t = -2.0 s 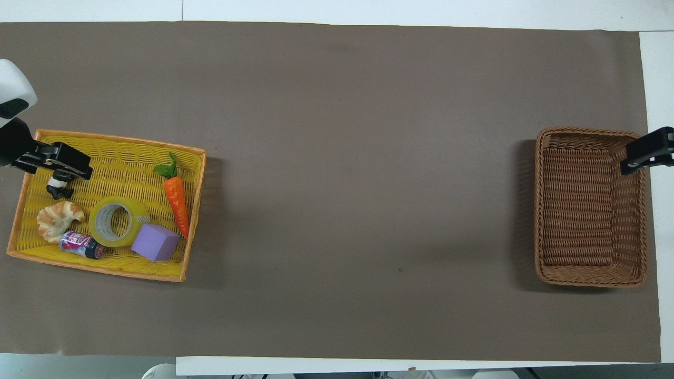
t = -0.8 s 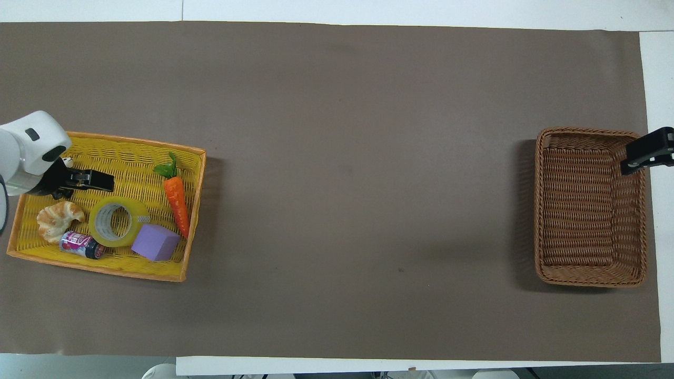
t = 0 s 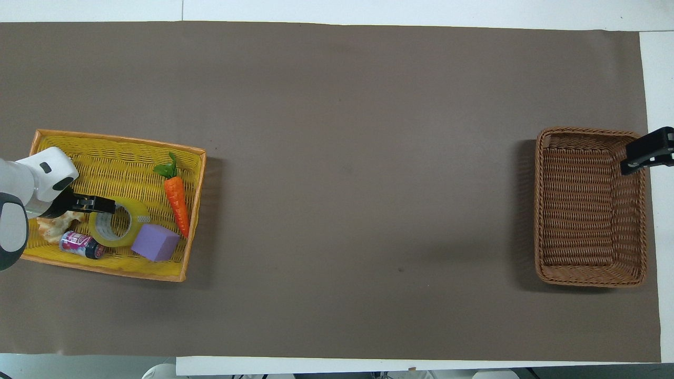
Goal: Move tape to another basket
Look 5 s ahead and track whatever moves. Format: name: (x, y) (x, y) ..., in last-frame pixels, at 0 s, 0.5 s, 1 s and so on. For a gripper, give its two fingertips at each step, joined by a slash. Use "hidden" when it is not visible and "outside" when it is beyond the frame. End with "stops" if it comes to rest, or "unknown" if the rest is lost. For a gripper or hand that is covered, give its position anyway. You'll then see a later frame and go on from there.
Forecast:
yellow tape roll: (119, 221) (119, 221) (119, 221) (119, 221) (119, 221) (119, 221) (120, 221) (119, 221) (120, 215) (209, 191) (301, 223)
robot's left gripper: (108, 209)/(70, 206) (101, 211)/(71, 209) (107, 220)/(81, 218) (111, 226)/(90, 225) (114, 228)/(93, 226) (113, 223)/(93, 221) (117, 223)/(97, 220) (116, 223)/(105, 222) (101, 213)/(91, 211) (200, 194)/(190, 196) (289, 228)/(279, 229)

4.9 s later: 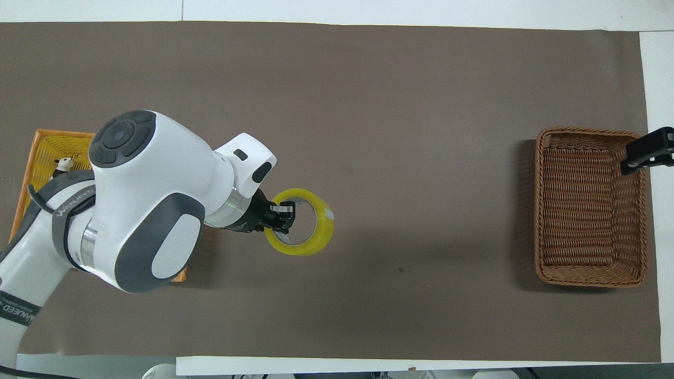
yellow tape roll: (299, 222) (312, 225) (309, 219) (305, 214) (290, 201) (281, 194) (294, 199) (301, 203) stops
robot's left gripper: (284, 226)/(274, 227) (296, 230)/(286, 231) (296, 225)/(285, 226) (292, 221)/(281, 223) (276, 210)/(266, 212) (267, 200)/(257, 203) (275, 204)/(266, 206) (288, 209)/(278, 211) stops
robot's right gripper: outside/(626, 168) (658, 174)/(606, 169) (500, 173)/(479, 159) (371, 190)/(347, 174) (351, 203)/(329, 185) (338, 208)/(315, 192) (338, 207)/(315, 191) (334, 203)/(311, 186) (332, 201)/(310, 186) (329, 198)/(310, 184) (331, 194)/(316, 183)

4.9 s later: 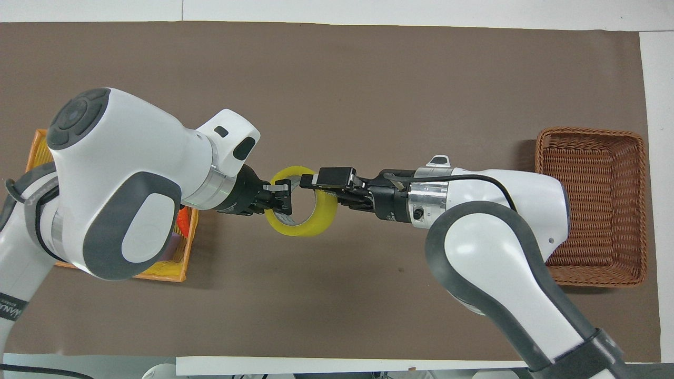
yellow tape roll: (300, 201) (301, 200) (305, 201) (357, 194) (487, 190) (555, 201) (585, 213) (588, 215) (589, 210) stops
robot's left gripper: (287, 207)/(277, 209) (287, 206)/(277, 208) (293, 199)/(266, 205) (175, 157)/(128, 173) (73, 155)/(26, 162) (69, 155)/(22, 162) (69, 155)/(21, 162) (66, 158)/(15, 163) (70, 162)/(16, 164) (80, 162)/(27, 162) (78, 161)/(25, 161)
robot's right gripper: (331, 196)/(314, 183) (330, 193)/(317, 183) (331, 193)/(317, 185) (364, 188)/(350, 181) (538, 179)/(534, 175) (597, 192)/(597, 192) (597, 202)/(597, 203) (598, 207)/(597, 209) (618, 195)/(612, 202) (656, 159)/(630, 174) outside/(628, 167)

